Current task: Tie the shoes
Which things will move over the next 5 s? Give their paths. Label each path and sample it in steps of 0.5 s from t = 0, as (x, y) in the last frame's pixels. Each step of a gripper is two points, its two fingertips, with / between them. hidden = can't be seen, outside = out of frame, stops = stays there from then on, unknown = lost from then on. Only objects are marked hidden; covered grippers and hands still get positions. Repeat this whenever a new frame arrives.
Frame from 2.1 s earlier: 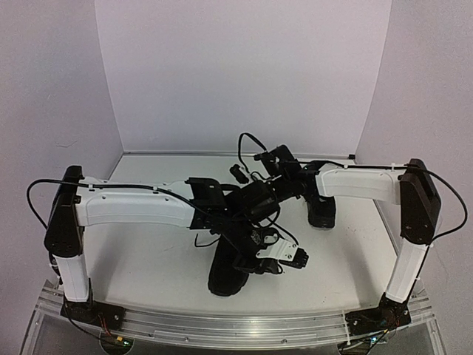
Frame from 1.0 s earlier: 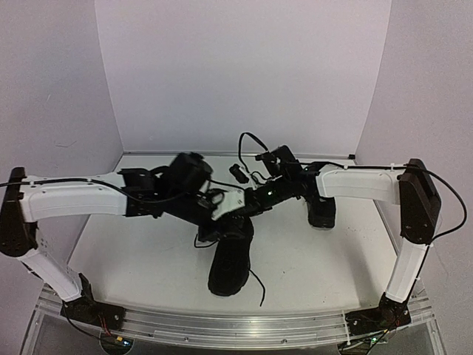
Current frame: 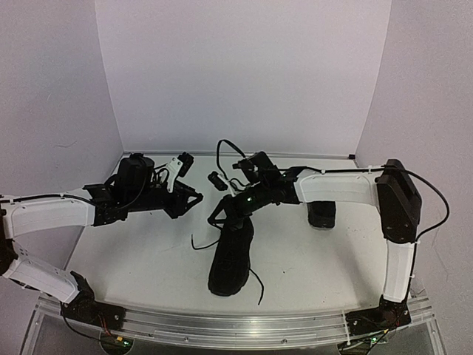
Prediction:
left gripper: (202, 198)/(202, 195) (201, 202)/(201, 199) (203, 218)/(202, 214) (209, 234)/(206, 228) (214, 240)/(212, 233) (218, 244)/(216, 239) (221, 249)/(221, 243) (225, 257)/(228, 250) (230, 259)/(236, 255) (231, 262)/(238, 258) (236, 265)/(239, 262)
right gripper: (208, 220)/(209, 223) (207, 215)/(210, 219) (219, 213)/(223, 218) (231, 220)/(236, 224) (233, 226)/(239, 230) stops

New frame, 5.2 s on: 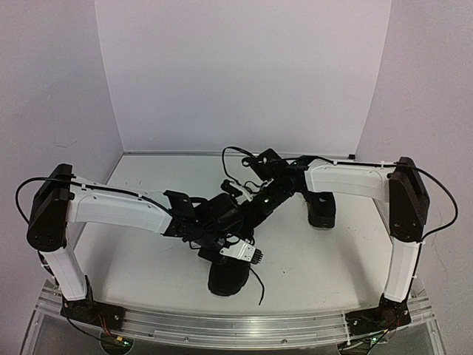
black shoelace: (231, 251) (229, 248) (228, 246) (228, 245) (229, 244) stops
left gripper: (237, 266)/(239, 263) (228, 256)/(231, 254) (224, 251)/(226, 249) (228, 248)/(229, 246) (231, 246)/(232, 244) (235, 245)/(236, 243) (239, 243)/(240, 241) stops
right gripper: (232, 226)/(239, 231) (231, 226)/(238, 231) (226, 223)/(232, 229) (227, 222)/(233, 228) (230, 223)/(236, 229) (235, 222)/(241, 228) (238, 220)/(243, 225) (240, 217)/(245, 222) stops

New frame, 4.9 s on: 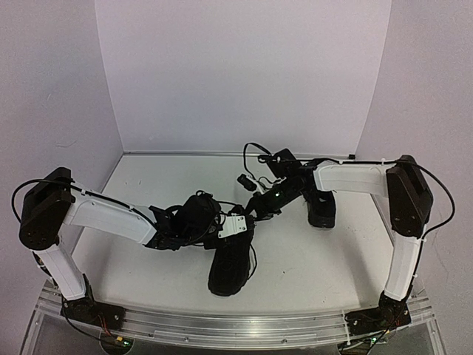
left gripper: (240, 240)/(241, 238) (240, 241)/(241, 239) (240, 241)/(241, 239) (240, 241)/(241, 239) (240, 242)/(241, 240) (240, 243)/(241, 240) (240, 244)/(242, 239) (232, 243)/(235, 236) (225, 229)/(225, 225) (225, 219)/(223, 216) (233, 219)/(231, 214)

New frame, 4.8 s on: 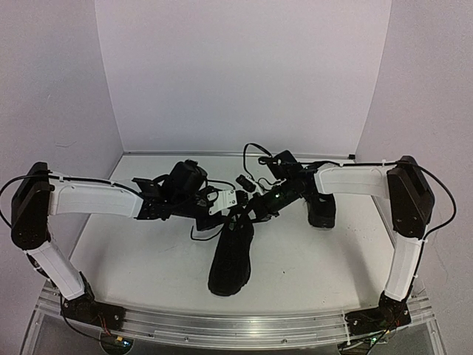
right gripper: (240, 220)/(242, 223) (240, 220)/(242, 223) (242, 221)/(243, 224) (243, 222)/(245, 225) (245, 226)/(247, 229) (246, 227)/(247, 229) (247, 227)/(248, 230) (249, 222)/(250, 224) (246, 219)/(248, 222) (242, 222)/(244, 225) (239, 224)/(241, 228)

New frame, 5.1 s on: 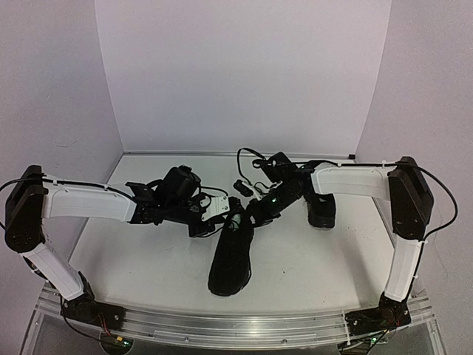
right gripper: (238, 225)/(241, 229) (237, 224)/(242, 229) (236, 225)/(241, 230) (234, 228)/(239, 233) (232, 230)/(238, 235) (232, 228)/(238, 233) (233, 225)/(239, 230) (233, 229)/(236, 232) (233, 232)/(234, 234) (242, 230)/(244, 232) (256, 230)/(257, 233)

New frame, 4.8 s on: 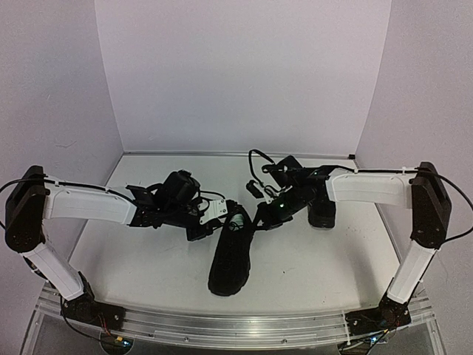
black shoelace: (231, 240) (234, 235) (237, 232) stops
left gripper: (220, 223)/(220, 221) (210, 222)/(209, 220) (205, 222)/(204, 220) (212, 235)/(212, 232) (217, 232)/(216, 229) (206, 220)/(205, 218) (203, 220)/(202, 218) (200, 226)/(195, 217) (208, 238)/(205, 228) (217, 245)/(218, 237) (225, 244)/(226, 236)
right gripper: (250, 228)/(251, 230) (265, 234)/(266, 237) (271, 234)/(273, 237) (260, 237)/(261, 239) (254, 228)/(256, 230) (267, 228)/(269, 230) (270, 227)/(271, 229) (263, 223)/(266, 227) stops

